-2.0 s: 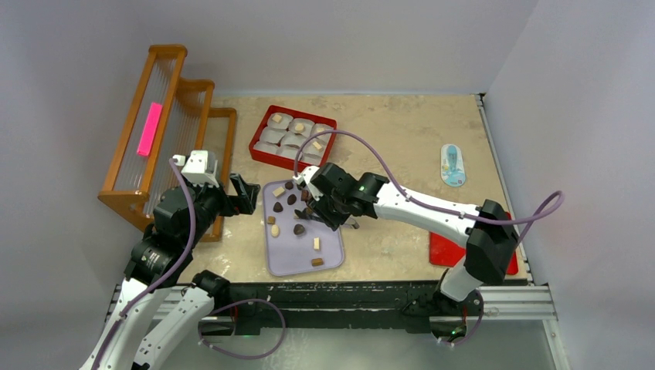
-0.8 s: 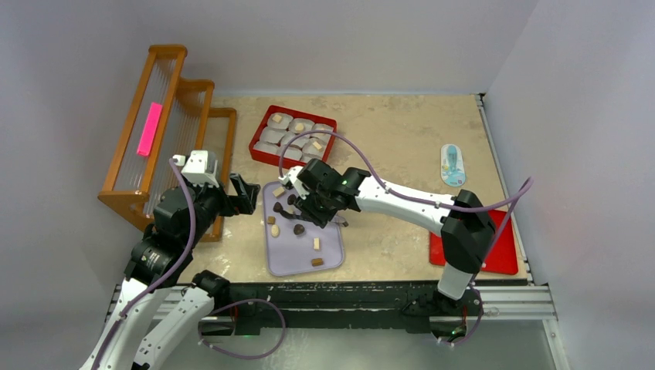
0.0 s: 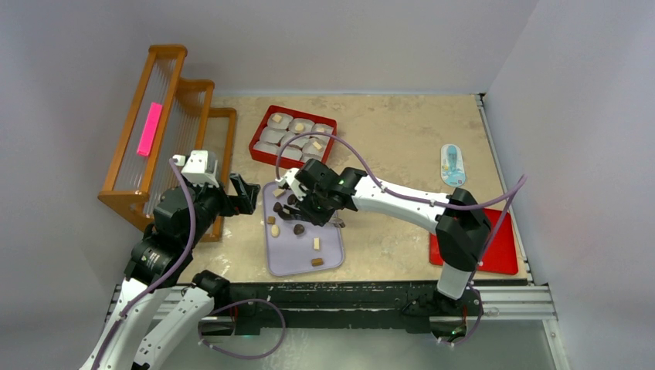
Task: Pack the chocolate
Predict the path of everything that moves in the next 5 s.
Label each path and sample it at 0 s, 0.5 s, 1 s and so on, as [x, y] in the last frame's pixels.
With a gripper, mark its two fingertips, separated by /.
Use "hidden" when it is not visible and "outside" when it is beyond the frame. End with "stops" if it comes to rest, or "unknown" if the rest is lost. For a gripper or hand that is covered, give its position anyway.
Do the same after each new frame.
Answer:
metal tongs with black tips: [311, 216] [316, 186] [318, 161] [312, 153] [312, 151] [310, 150] [310, 150] [323, 153] [329, 188] [330, 215] [331, 221]
small white chocolate: [286, 212] hidden hidden hidden hidden hidden hidden hidden [301, 140] stops
robot's right gripper: [314, 221]/[316, 218] [315, 210]/[317, 207] [319, 164]/[322, 161] [315, 157]/[318, 155] [315, 154]/[319, 151] [312, 156]/[319, 152] [311, 155]/[319, 149] [322, 152]/[330, 146] [329, 186]/[337, 179] [331, 218]/[338, 210] [332, 224]/[339, 215]

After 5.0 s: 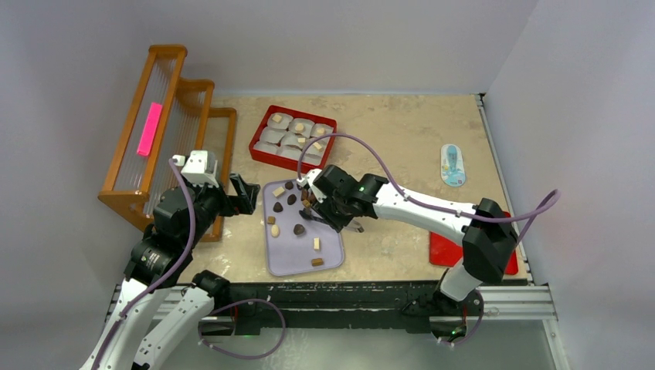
metal tongs with black tips: [331, 221] [328, 211] [320, 185] [317, 149] [307, 135] [299, 140] [296, 141] [295, 144] [295, 142] [296, 125] [319, 146]
square dark chocolate: [306, 213] [302, 201] [293, 170] [292, 133] [285, 120] [278, 127] [273, 128] [272, 133] stops
robot's right gripper: [332, 225]/[339, 216] [333, 225]/[336, 221] [325, 208]/[327, 205] [322, 144]/[326, 141] [309, 138]/[312, 135] [299, 144]/[302, 141] [296, 145]/[299, 141] [293, 148]/[299, 143] [292, 146]/[298, 140] [296, 130]/[302, 124] [320, 152]/[326, 147]

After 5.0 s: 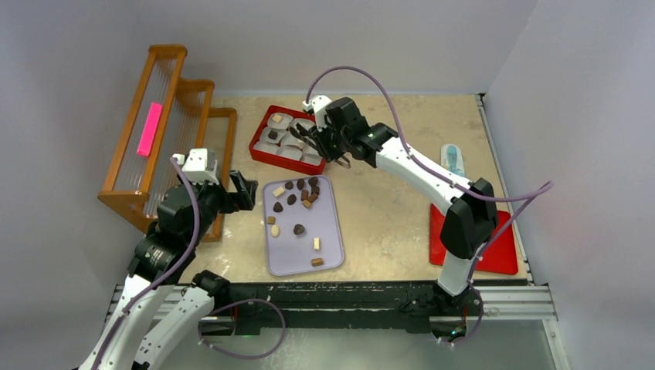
metal tongs with black tips: [319, 146] [319, 147] [320, 145] [318, 144] [316, 145] [312, 146] [308, 152] [317, 167] [326, 210] [325, 231] [320, 234]
robot's right gripper: [320, 152]/[326, 147] [321, 153]/[326, 149] [321, 151]/[326, 147] [320, 152]/[326, 148] [318, 151]/[323, 147] [313, 153]/[319, 149] [306, 153]/[311, 149] [317, 166]/[323, 161] [326, 221]/[332, 215] [326, 234]/[333, 225] [323, 240]/[330, 230]

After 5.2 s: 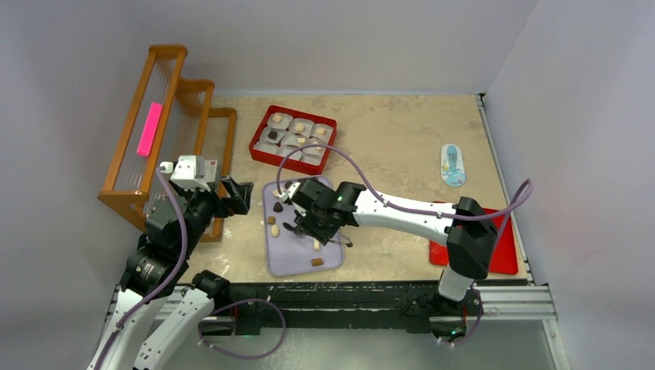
metal tongs with black tips: [318, 234] [319, 236] [321, 238] [321, 237] [320, 227] [320, 186] [328, 169] [330, 165] [328, 164] [328, 166] [329, 197]
round dark chocolate: [299, 229] [299, 229] [299, 229] [298, 226] [297, 214] [297, 170] [309, 153] [314, 153] [315, 159] stops
robot's right gripper: [320, 239]/[327, 229] [322, 241]/[329, 230] [323, 242]/[330, 232] [327, 242]/[332, 235] [320, 232]/[324, 226] [324, 185]/[329, 180] [330, 172]/[335, 168] [331, 169]/[337, 165] [328, 170]/[336, 164] [331, 164]/[339, 158] [337, 192]/[345, 186]

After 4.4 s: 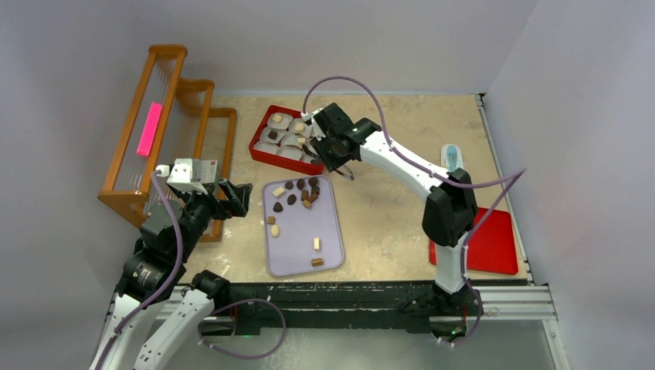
metal tongs with black tips: [327, 162] [329, 193] [331, 221] [335, 239] [335, 247] [336, 254] [331, 227] [324, 188] [318, 161] [310, 163] [307, 165]
rectangular white chocolate: [316, 243] [316, 243] [316, 243] [316, 243] [316, 243] hidden hidden hidden [299, 139] [291, 143] [289, 147]
robot's right gripper: [329, 166]/[336, 161] [338, 180]/[346, 174] [333, 225]/[341, 218] [336, 244]/[345, 237] [336, 253]/[345, 245] [340, 260]/[343, 257] [334, 241]/[335, 240] [325, 176]/[327, 175] [319, 164]/[321, 163] [312, 168]/[316, 165] [309, 172]/[314, 169]

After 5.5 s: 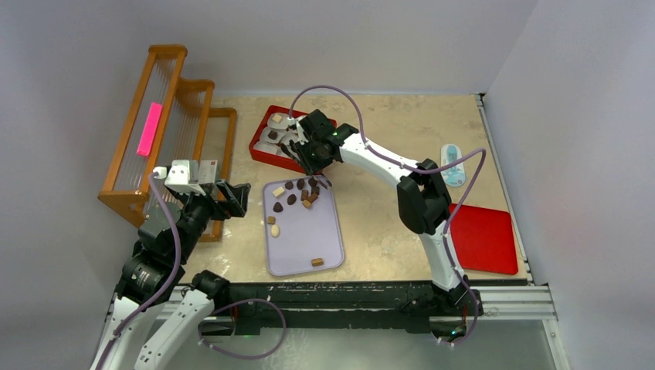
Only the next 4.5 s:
metal tongs with black tips: [306, 165] [313, 173] [322, 184] [331, 196] [333, 204] [332, 212] [332, 216] [330, 221] [326, 223] [323, 223]
robot's right gripper: [307, 173]/[314, 168] [308, 172]/[315, 168] [317, 165]/[325, 160] [334, 198]/[341, 192] [333, 214]/[340, 208] [333, 219]/[340, 212] [333, 223]/[340, 217] [332, 226]/[338, 221] [329, 232]/[335, 226] [323, 229]/[330, 222]

